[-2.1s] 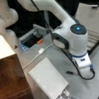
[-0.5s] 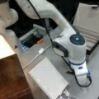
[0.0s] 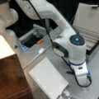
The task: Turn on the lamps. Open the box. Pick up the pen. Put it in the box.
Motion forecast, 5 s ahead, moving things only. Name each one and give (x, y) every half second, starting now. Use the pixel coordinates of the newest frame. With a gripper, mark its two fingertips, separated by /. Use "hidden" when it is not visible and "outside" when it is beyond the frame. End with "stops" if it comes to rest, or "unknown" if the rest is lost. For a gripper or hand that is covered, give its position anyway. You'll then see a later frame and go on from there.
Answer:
black and clear pen: (75, 74) (75, 74) (74, 76) (74, 75) (74, 68) (75, 60) (75, 51) (76, 44) (77, 39) (79, 34) (80, 31)
gripper: (79, 81)/(75, 70) (79, 80)/(76, 73) (78, 77)/(77, 76) (78, 77)/(77, 75) (77, 69)/(76, 67) (76, 63)/(76, 62) (75, 52)/(75, 50) (76, 46)/(76, 44) (75, 40)/(76, 39) (76, 34)/(77, 33) (77, 31)/(78, 30)

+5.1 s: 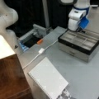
black and clear pen: (80, 30) (81, 30) (83, 33) (82, 35) (81, 37) (81, 38) stops
gripper: (77, 30)/(78, 29) (79, 30)/(80, 30) (81, 33)/(81, 32) (79, 35)/(80, 34) (79, 38)/(80, 37) (79, 39)/(80, 38) (78, 40)/(82, 36) (76, 41)/(82, 34) (74, 39)/(79, 32) (69, 38)/(75, 32) (65, 42)/(71, 35)

